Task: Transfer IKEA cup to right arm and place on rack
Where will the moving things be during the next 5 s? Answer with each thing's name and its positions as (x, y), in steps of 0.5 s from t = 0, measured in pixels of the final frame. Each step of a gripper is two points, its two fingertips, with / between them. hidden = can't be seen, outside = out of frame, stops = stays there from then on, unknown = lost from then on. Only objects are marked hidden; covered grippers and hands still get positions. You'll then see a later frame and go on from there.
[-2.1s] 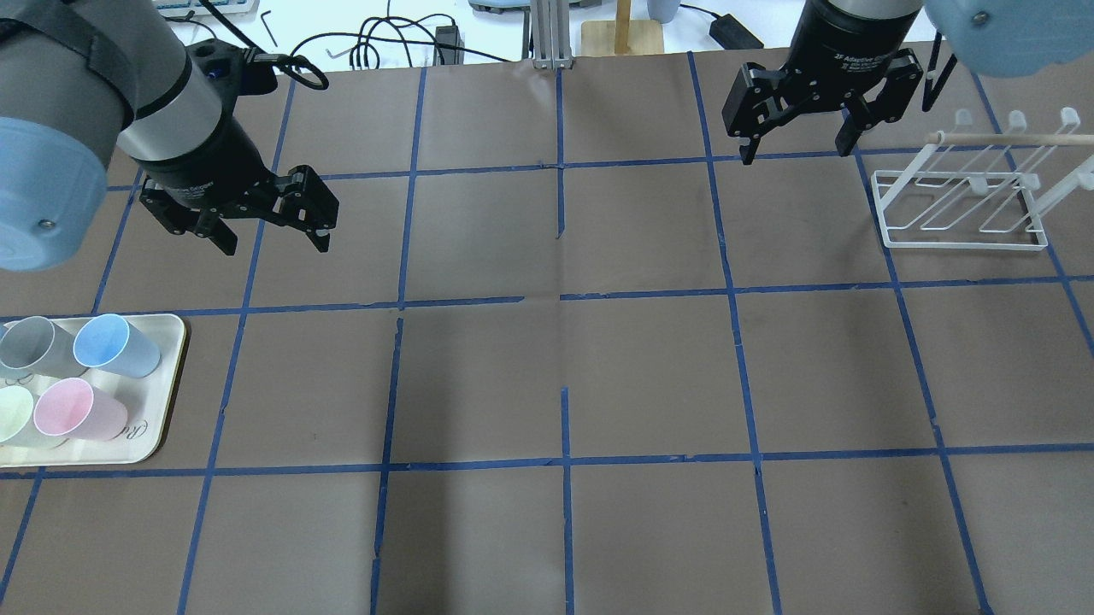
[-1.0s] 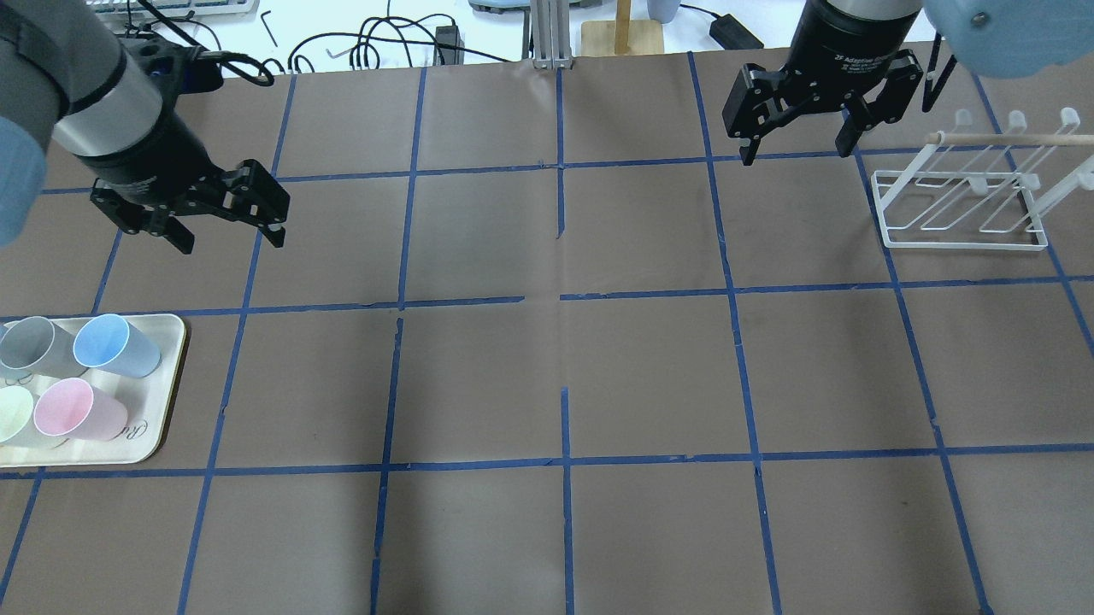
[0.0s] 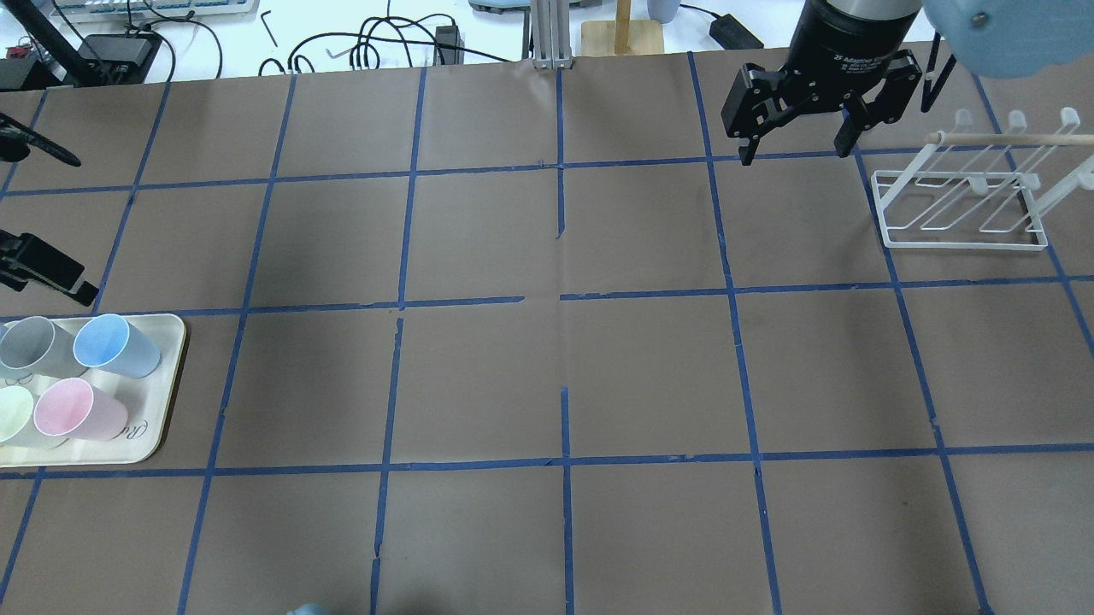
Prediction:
light blue cup: (116, 347) (116, 347) (116, 347) (116, 347) (116, 347) (116, 347) (116, 346) (131, 329) (179, 278) (236, 214) (299, 141)
robot's left gripper: (25, 285)/(88, 298) outside/(48, 326) (17, 299)/(60, 323) (36, 299)/(77, 323) (59, 303)/(94, 328) (72, 315)/(102, 339) (93, 330)/(106, 341) (109, 332)/(109, 333) (158, 293)/(159, 293) (217, 224)/(218, 223) (296, 168)/(296, 166)
robot's right gripper: (749, 159)/(837, 151) (748, 159)/(835, 151) (747, 159)/(835, 152) (747, 159)/(835, 152) (747, 160)/(834, 153) (747, 161)/(834, 154) (746, 161)/(834, 154) (747, 161)/(835, 154) (748, 163)/(836, 156) (751, 165)/(839, 157) (775, 160)/(859, 148)

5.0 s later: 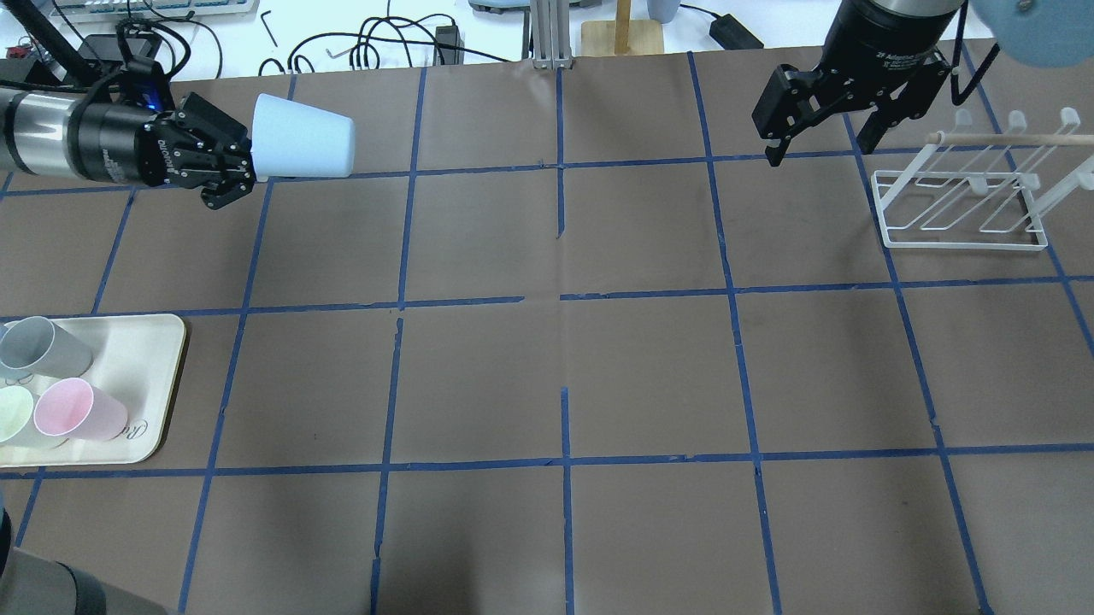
light blue cup: (301, 138) (385, 105) (474, 101) (496, 107) (518, 109) (523, 109) (529, 107) (535, 105) stops
robot's left gripper: (299, 166)/(299, 164) (390, 133)/(389, 131) (470, 134)/(470, 132) (485, 140)/(485, 138) (509, 142)/(509, 140) (514, 143)/(514, 140) (527, 141)/(526, 138) stops
robot's right gripper: (775, 160)/(859, 148) (736, 156)/(808, 142) (710, 148)/(765, 127) (710, 124)/(734, 80) (644, 148)/(642, 84) (587, 174)/(579, 99) (574, 152)/(568, 76) (571, 114)/(569, 46) (567, 121)/(566, 57) (556, 147)/(555, 87) (547, 143)/(546, 97)

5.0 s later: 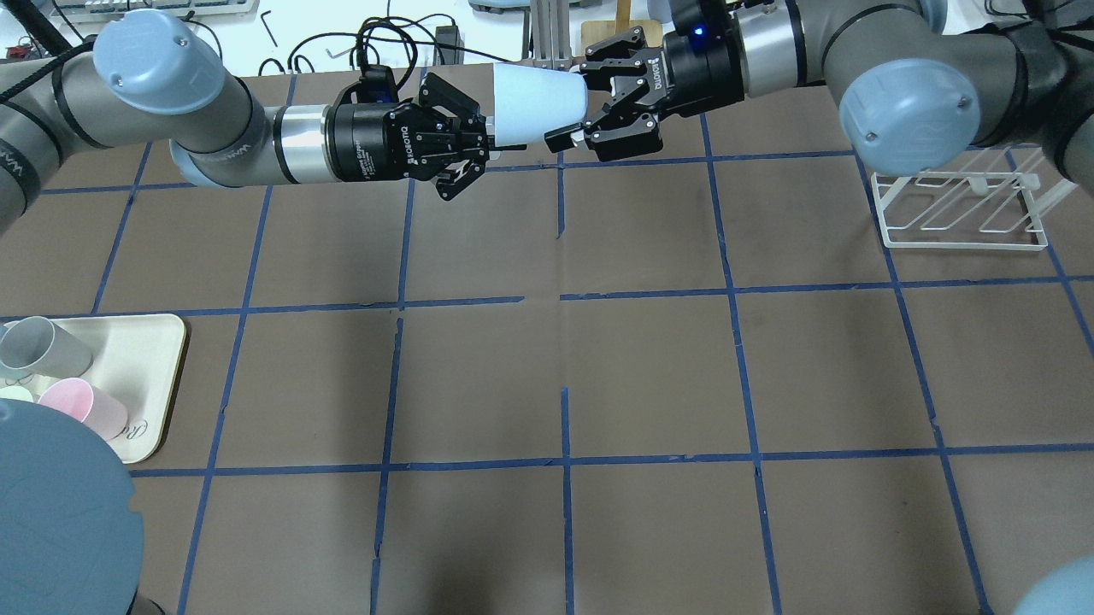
light blue cup: (538, 104) (535, 103) (538, 99) (593, 127) (700, 166) (834, 183) (943, 180) (991, 166) (988, 167) (985, 169) (980, 172)
robot's left gripper: (528, 138)/(528, 136) (529, 138)/(528, 134) (509, 165)/(502, 92) (446, 158)/(432, 72) (386, 123)/(386, 28) (267, 191)/(315, 142) (159, 186)/(233, 173) (217, 187)/(292, 184) (245, 233)/(326, 233) (207, 232)/(296, 237) (231, 224)/(315, 224)
robot's right gripper: (547, 143)/(546, 97) (546, 139)/(545, 93) (550, 133)/(550, 87) (591, 162)/(589, 116) (724, 187)/(719, 142) (860, 202)/(851, 159) (990, 194)/(981, 150) (1024, 179)/(1018, 135) (1028, 179)/(1023, 135) (1019, 179)/(1015, 136) (1012, 183)/(1008, 140)

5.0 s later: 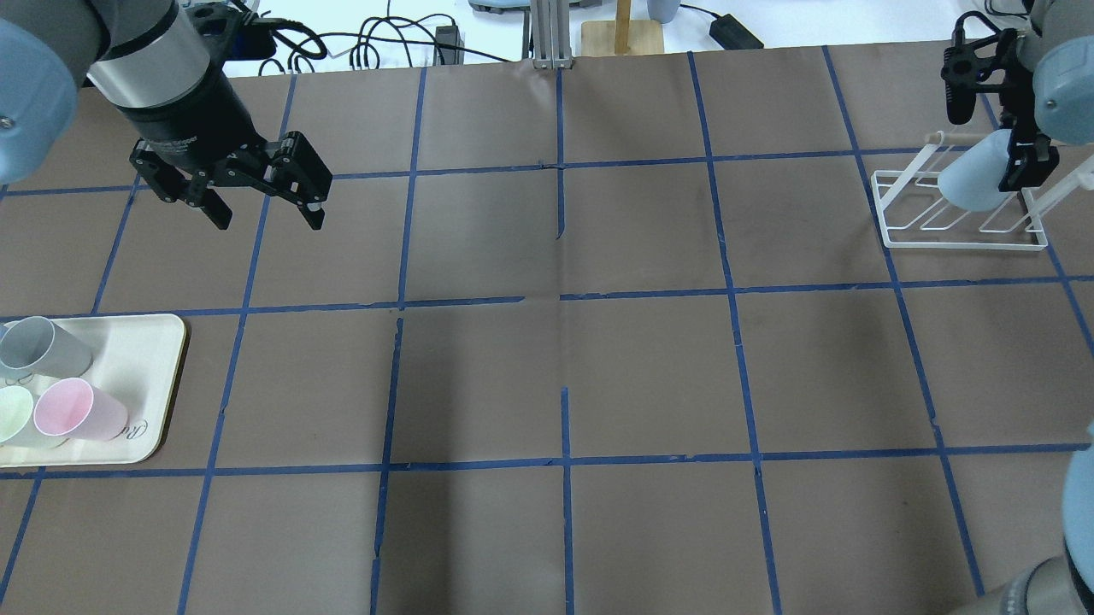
light blue cup: (979, 173) (966, 186) (957, 202) stops
robot's right gripper: (1012, 183)/(1008, 141) (1008, 191)/(1002, 139) (1020, 177)/(1015, 116) (962, 138)/(977, 80) (792, 128)/(848, 83) (723, 126)/(804, 112) (744, 131)/(831, 122) stops

